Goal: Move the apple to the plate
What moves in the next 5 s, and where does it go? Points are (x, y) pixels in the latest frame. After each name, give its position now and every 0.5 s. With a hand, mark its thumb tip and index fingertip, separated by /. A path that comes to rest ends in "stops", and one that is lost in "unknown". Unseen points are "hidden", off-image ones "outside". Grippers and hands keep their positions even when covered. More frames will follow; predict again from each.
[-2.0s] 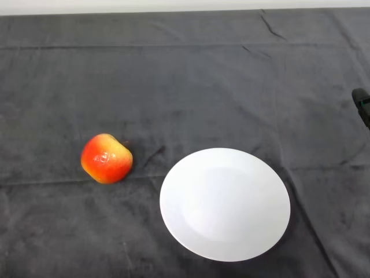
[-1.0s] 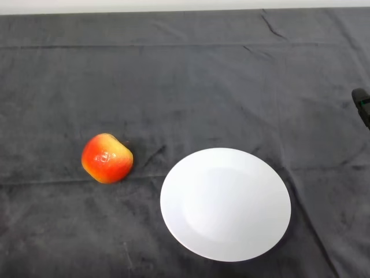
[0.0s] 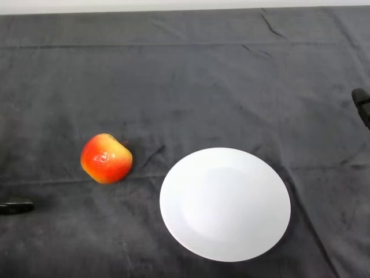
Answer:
red and yellow apple: (106, 159) (106, 159) (106, 159) (115, 166) (128, 162) (168, 138) (216, 171) (222, 198) (230, 188) (210, 194) (194, 200)
left robot hand: (32, 206)/(0, 110) (72, 208)/(43, 103) (101, 211)/(88, 98) (119, 207)/(124, 133) (129, 190)/(140, 135) (162, 169)/(188, 108) (201, 200)/(243, 147) (205, 225)/(249, 175) (207, 224)/(257, 142) (187, 226)/(242, 122) (166, 196)/(191, 69)

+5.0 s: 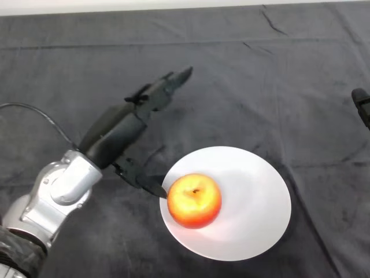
left robot hand: (166, 196)/(191, 69) (136, 158)/(113, 22) (73, 116)/(23, 0) outside outside outside outside outside outside outside outside

